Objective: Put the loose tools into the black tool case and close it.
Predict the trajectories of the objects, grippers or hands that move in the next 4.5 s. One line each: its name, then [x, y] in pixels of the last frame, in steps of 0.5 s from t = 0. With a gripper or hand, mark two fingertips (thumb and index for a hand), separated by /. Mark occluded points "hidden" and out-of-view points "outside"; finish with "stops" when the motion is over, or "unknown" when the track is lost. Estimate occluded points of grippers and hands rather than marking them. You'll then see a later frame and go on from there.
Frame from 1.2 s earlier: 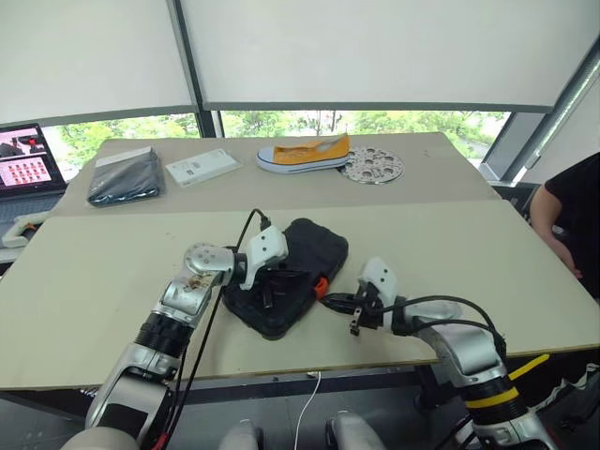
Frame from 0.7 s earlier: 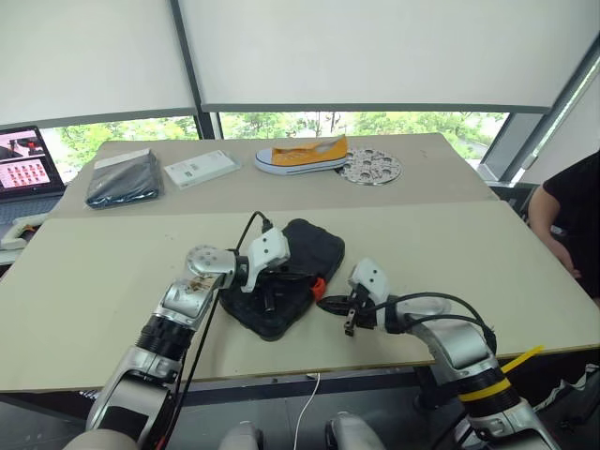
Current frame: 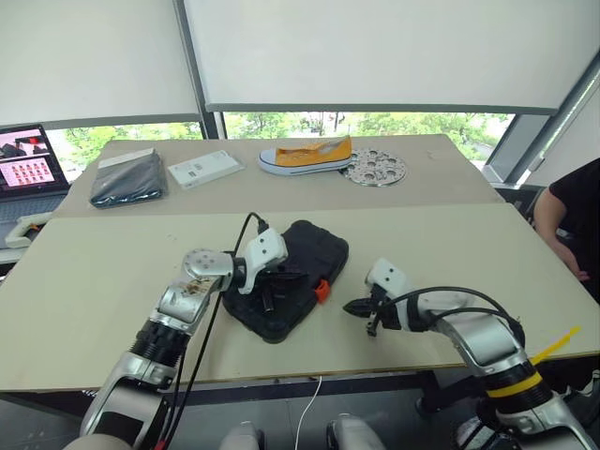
left gripper: [308, 274]/[307, 276] [308, 274]/[307, 276] [306, 273]/[305, 275] [305, 274]/[304, 275] [304, 274]/[303, 276] [302, 274]/[301, 276] [299, 273]/[298, 275] [297, 273]/[296, 275] [267, 280]/[270, 288] [145, 313]/[169, 344]
right gripper: [342, 307]/[343, 308] [328, 296]/[329, 298] [322, 299]/[322, 301] [321, 299]/[322, 301] [321, 298]/[322, 300] [319, 299]/[320, 301] [311, 302]/[312, 304] [313, 309]/[314, 311] [343, 320]/[341, 328] [389, 278]/[376, 319]
person's hand: [579, 264]/[588, 278] [579, 264]/[588, 278] [574, 262]/[582, 276] [573, 262]/[581, 276] [572, 262]/[581, 276] [569, 260]/[577, 275] [559, 257]/[568, 271] [562, 255]/[571, 269] [572, 254]/[582, 268] [586, 258]/[595, 273]

